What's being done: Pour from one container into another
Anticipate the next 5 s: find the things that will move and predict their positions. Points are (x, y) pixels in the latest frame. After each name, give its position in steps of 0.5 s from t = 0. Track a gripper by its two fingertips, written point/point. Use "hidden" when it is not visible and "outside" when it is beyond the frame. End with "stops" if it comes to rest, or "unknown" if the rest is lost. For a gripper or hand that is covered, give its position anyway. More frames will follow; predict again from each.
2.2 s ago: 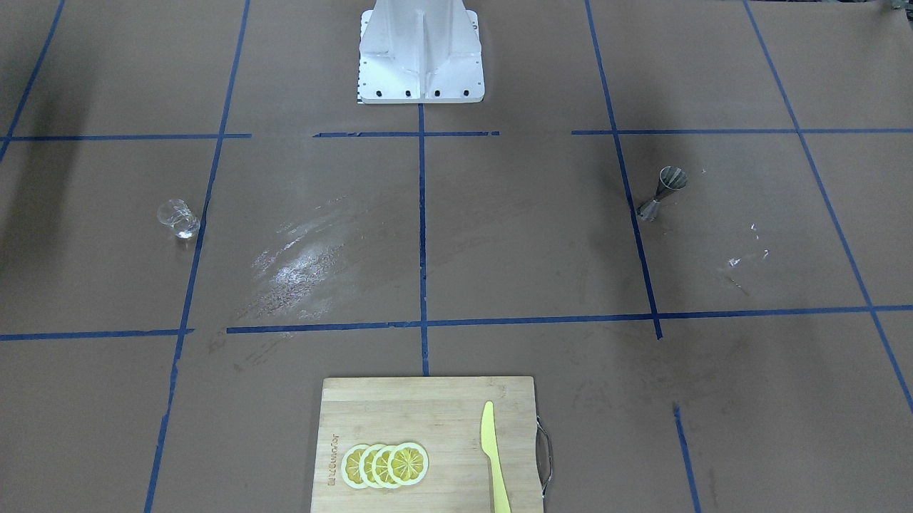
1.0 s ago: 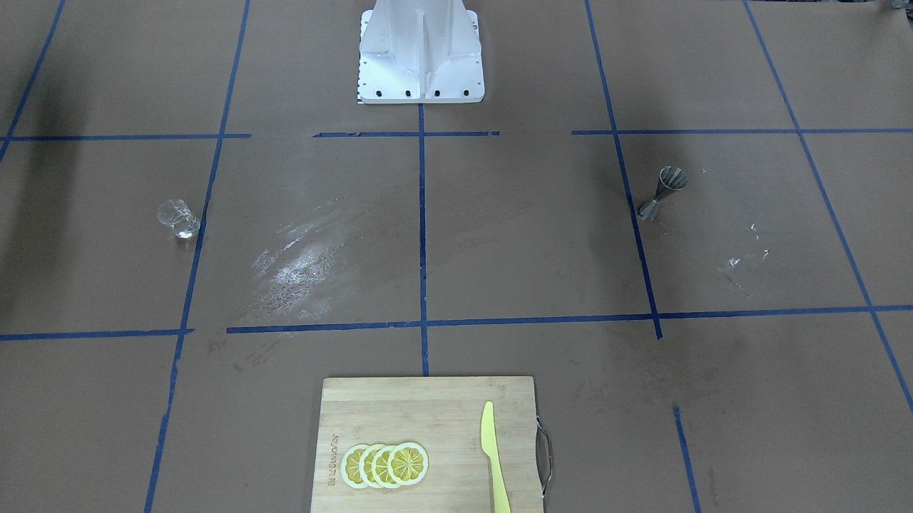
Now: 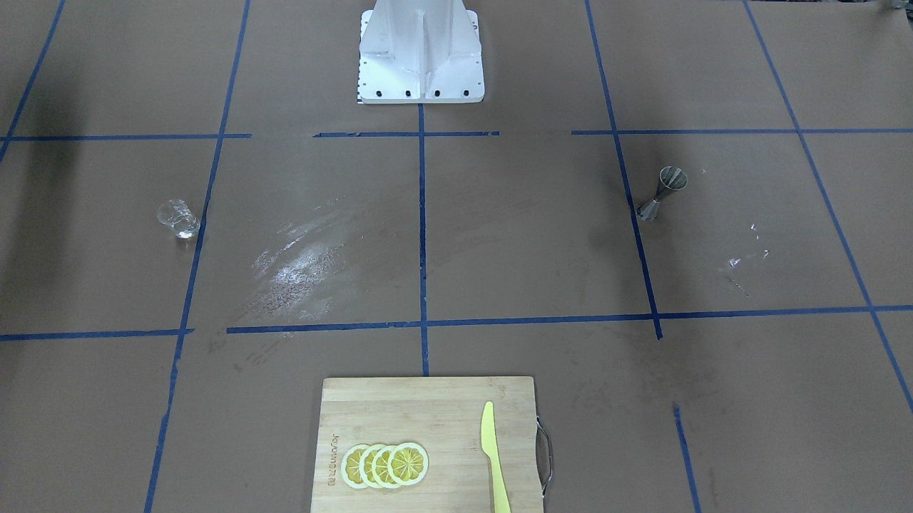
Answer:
robot's left gripper: outside outside outside/(855, 180) (819, 228)/(759, 196) (753, 225)/(697, 205) (728, 202)/(673, 191) (711, 191)/(659, 184) (695, 193)/(646, 186) (681, 202)/(636, 197) (669, 208)/(649, 206) (668, 209)/(650, 206)

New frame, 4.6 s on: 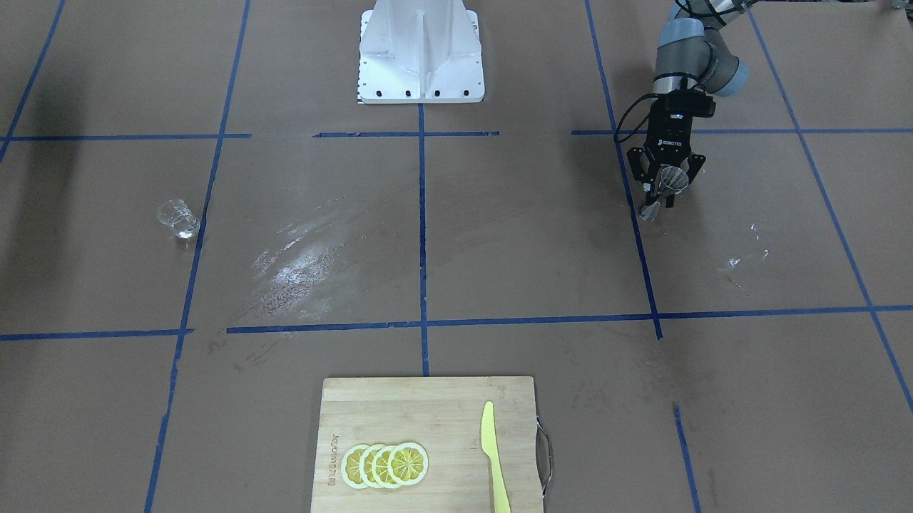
steel jigger: (662, 192) (662, 192) (662, 192) (664, 192) (665, 187) (662, 173) (639, 158) (600, 141) (558, 133) (505, 152) (452, 170)
robot's left gripper: (669, 208)/(649, 206) (668, 209)/(650, 206) (668, 208)/(650, 205) (667, 207)/(653, 205) (669, 203)/(658, 201) (670, 190)/(658, 188) (631, 164)/(620, 159) (583, 142)/(576, 134) (554, 149)/(549, 140) (492, 174)/(488, 164) (438, 191)/(436, 182)

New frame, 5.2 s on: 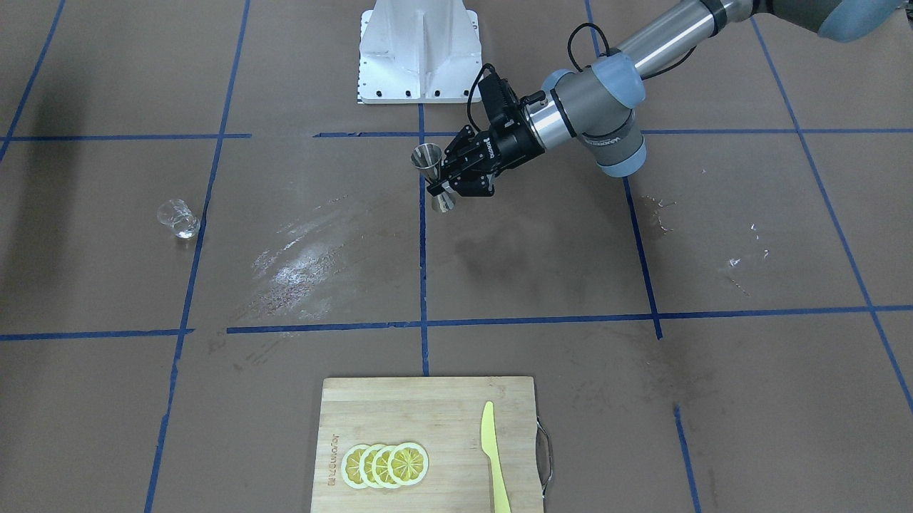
robot's right gripper: outside outside (1, 165)/outside (83, 180)/(6, 195) (106, 185)/(33, 195) (148, 199)/(82, 202) (189, 211)/(129, 212) (196, 221)/(138, 221) (192, 226)/(137, 226) (195, 229)/(142, 228) (195, 232)/(145, 231)

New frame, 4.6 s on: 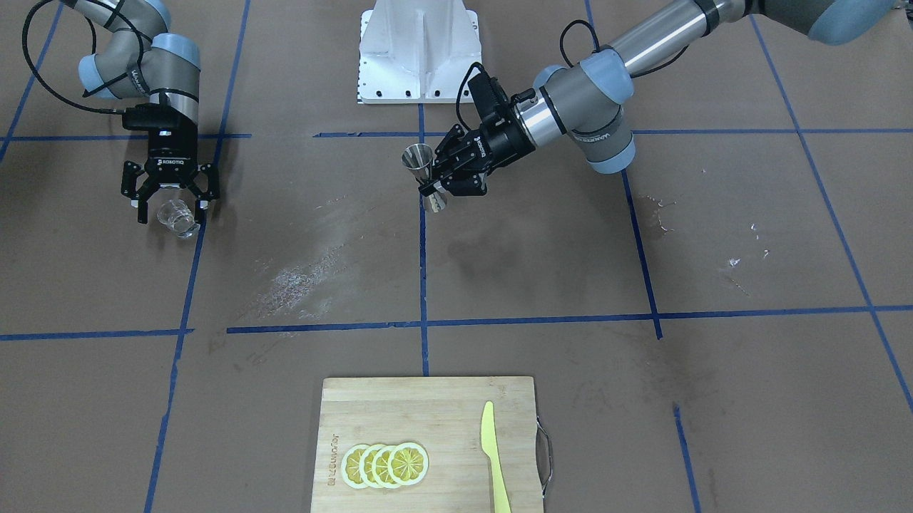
clear glass measuring cup: (178, 218) (178, 218) (178, 218) (180, 215) (182, 213) (186, 210) (195, 206) (227, 198) (270, 189) (310, 179) (331, 169)
robot's right gripper: (196, 230)/(143, 229) (195, 232)/(146, 231) (191, 234)/(152, 233) (187, 235)/(157, 235) (196, 231)/(166, 231) (194, 232)/(162, 233) (202, 228)/(168, 229) (241, 213)/(206, 214) (293, 202)/(258, 203) (331, 195)/(296, 196) (368, 190)/(334, 189)

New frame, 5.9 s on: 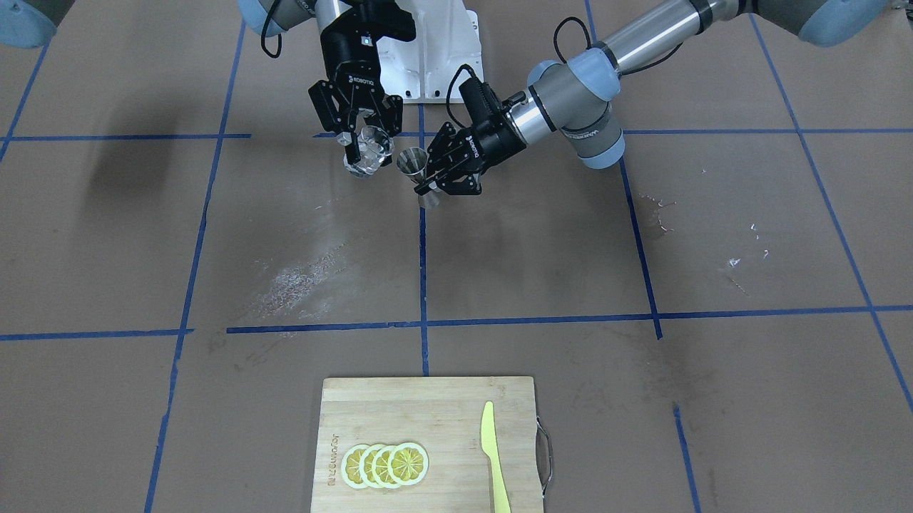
clear glass measuring cup: (368, 151) (368, 150) (369, 149) (372, 148) (374, 146) (375, 145) (375, 143) (375, 141) (375, 140) (376, 133) (376, 127)
robot's right gripper: (386, 167)/(357, 164) (385, 168)/(358, 164) (385, 165)/(360, 161) (392, 162)/(369, 157) (388, 162)/(370, 153) (387, 160)/(372, 150) (385, 159)/(373, 147) (385, 157)/(375, 145) stops

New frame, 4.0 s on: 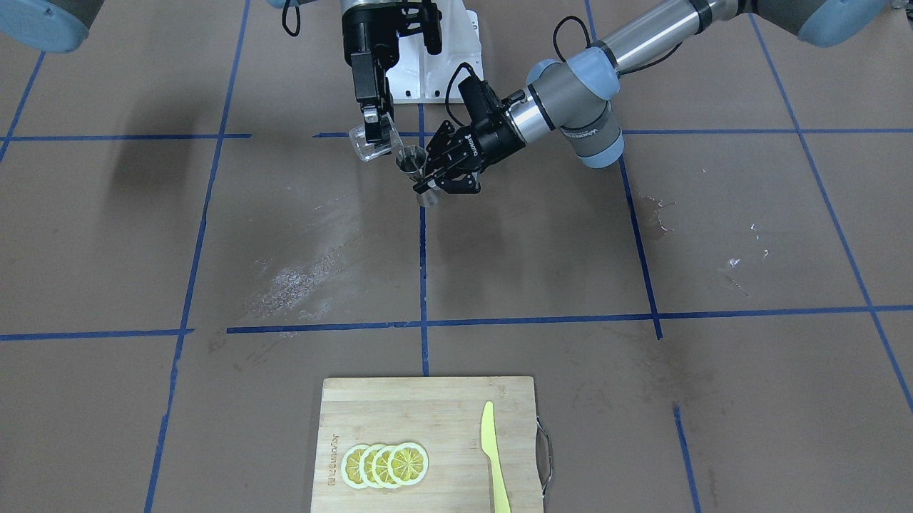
steel jigger: (418, 175) (418, 175) (418, 174) (418, 173) (422, 169) (425, 164) (460, 160) (520, 157) (577, 157) (621, 171) (665, 185)
clear glass measuring cup: (375, 140) (376, 133) (376, 127) (375, 122) (362, 129) (348, 135) (332, 142) (312, 148) (297, 152) stops
robot's left gripper: (416, 190)/(413, 180) (416, 189)/(413, 179) (415, 188)/(412, 179) (416, 188)/(413, 179) (418, 189)/(415, 179) (419, 186)/(416, 176) (436, 171)/(433, 162) (496, 171)/(491, 161) (576, 175)/(568, 166) (642, 203)/(630, 196) (664, 204)/(651, 199)
robot's right gripper: (385, 155)/(376, 143) (385, 154)/(377, 142) (386, 151)/(377, 138) (389, 134)/(376, 122) (397, 125)/(374, 117) (382, 137)/(350, 136) (339, 157)/(304, 160) (320, 165)/(284, 169) stops

